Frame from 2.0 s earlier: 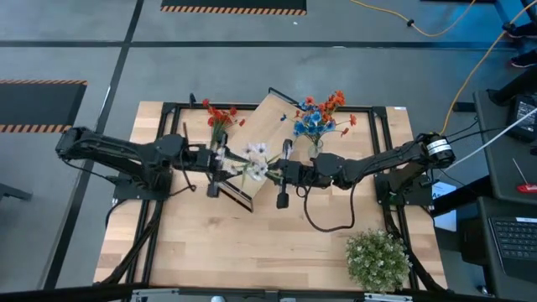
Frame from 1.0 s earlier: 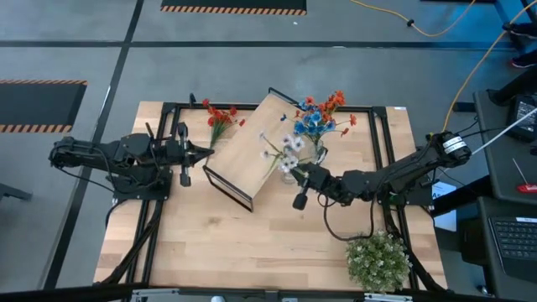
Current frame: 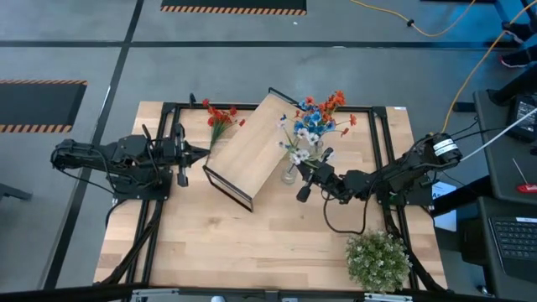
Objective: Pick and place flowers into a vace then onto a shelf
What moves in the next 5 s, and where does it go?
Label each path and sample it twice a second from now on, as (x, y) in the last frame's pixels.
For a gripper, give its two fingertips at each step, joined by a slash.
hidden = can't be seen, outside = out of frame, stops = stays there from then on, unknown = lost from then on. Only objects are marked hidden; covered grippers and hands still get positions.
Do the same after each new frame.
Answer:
white flower bunch: (298, 149) (289, 149) (284, 148) (284, 148) (284, 148) (277, 146) stops
robot's left gripper: (211, 152)/(211, 152) (211, 152)/(211, 152) (211, 152)/(211, 152) (211, 152)/(211, 152) (211, 152)/(211, 152) (211, 152)/(211, 152) (211, 153)/(211, 153) (208, 137)/(210, 143) (201, 121)/(209, 135) (203, 109)/(214, 120) (203, 110)/(214, 119)
robot's right gripper: (292, 159)/(292, 158) (288, 159)/(288, 158) (286, 158)/(286, 157) (285, 160)/(286, 159) (285, 161)/(287, 158) (283, 165)/(288, 158) (286, 170)/(291, 162) (289, 170)/(294, 161) (288, 172)/(292, 163) (296, 157)/(297, 157) (298, 164)/(298, 164)

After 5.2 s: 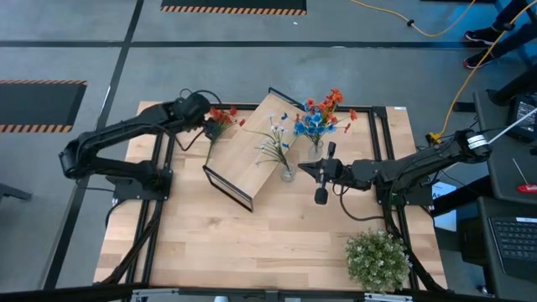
red flower bunch: (220, 125) (220, 125) (220, 125) (220, 125) (220, 125) (220, 125) (220, 125) (220, 125) (221, 124) (220, 115) (211, 97)
robot's left gripper: (201, 113)/(211, 121) (206, 123)/(216, 131) (206, 132)/(216, 138) (207, 133)/(217, 140) (210, 137)/(219, 144) (209, 137)/(217, 142) (211, 137)/(218, 142) (211, 139)/(218, 144) (213, 136)/(218, 139) (213, 132)/(214, 133) (206, 115)/(206, 116)

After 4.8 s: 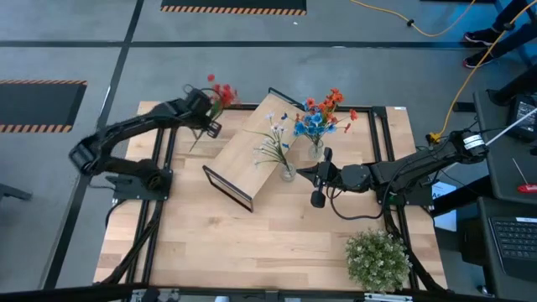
red flower bunch: (216, 105) (203, 86) (210, 97) (226, 118) (242, 142) (251, 158) (253, 168) stops
robot's left gripper: (209, 123)/(209, 123) (202, 109)/(203, 110) (216, 115)/(217, 116) (240, 139)/(240, 140) (252, 160)/(252, 161) (262, 171)/(261, 172) (264, 176)/(263, 177) (259, 170)/(259, 171) (264, 172)/(264, 173) (268, 174)/(268, 175) (268, 175)/(268, 176)
robot's right gripper: (297, 172)/(297, 172) (296, 171)/(297, 171) (294, 175)/(294, 175) (295, 178)/(295, 170) (280, 180)/(281, 171) (264, 173)/(265, 164) (262, 179)/(263, 169) stops

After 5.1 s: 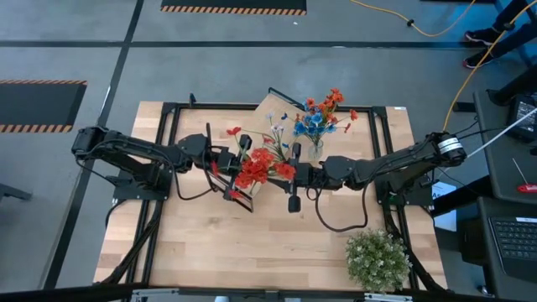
red flower bunch: (255, 166) (257, 167) (259, 166) (263, 158) (280, 156) (293, 158) (303, 162) (300, 157) (294, 152) (289, 153) (287, 155)
robot's left gripper: (268, 174)/(268, 175) (269, 175)/(268, 176) (270, 173)/(268, 180) (254, 166)/(251, 179) (232, 154)/(232, 156) (222, 153)/(222, 153) stops
robot's right gripper: (264, 178)/(265, 170) (264, 175)/(264, 174) (264, 175)/(264, 174) (266, 168)/(266, 167) (280, 164)/(281, 163) (292, 171)/(292, 170) (301, 173)/(301, 172) (295, 165)/(295, 164) (291, 162)/(291, 161) (289, 165)/(289, 165) (288, 166)/(289, 165)

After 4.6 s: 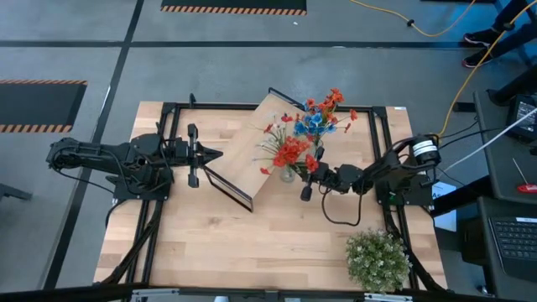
red flower bunch: (288, 154) (286, 155) (285, 156) (281, 158) (278, 160) stops
robot's left gripper: (223, 153)/(223, 153) (223, 153)/(223, 153) (223, 153)/(223, 153) (223, 153)/(223, 153) (223, 153)/(223, 153) (215, 150)/(215, 150) (204, 148)/(204, 149) stops
robot's right gripper: (289, 165)/(289, 164) (288, 167)/(288, 166) (287, 169)/(288, 167) (287, 171)/(289, 166) (286, 171)/(289, 164) (292, 172)/(294, 164) (297, 180)/(297, 180) (303, 184)/(303, 184) (302, 189)/(303, 184) (300, 188)/(305, 174) (300, 188)/(305, 173)

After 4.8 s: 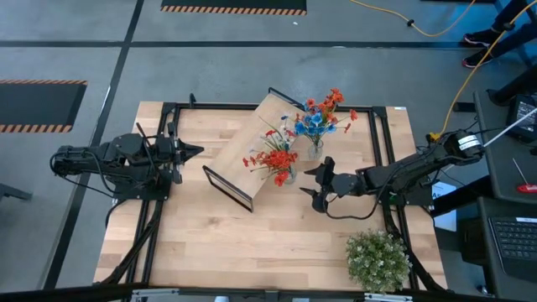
white flower bunch: (279, 146) (278, 146) (276, 147) (275, 147) (274, 148) (274, 152) (274, 156) (273, 159) (270, 165) stops
red flower bunch: (276, 161) (275, 162) (275, 163) (274, 164) (274, 166) (274, 169) (276, 171) (277, 173) (279, 176) stops
robot's right gripper: (300, 189)/(305, 174) (296, 187)/(301, 173) (288, 182)/(295, 169) (286, 180)/(292, 168) (285, 180)/(291, 168) (280, 182)/(286, 169) (279, 182)/(283, 170) (280, 182)/(284, 171) (286, 185)/(290, 173) (289, 189)/(293, 178) (288, 188)/(292, 177)

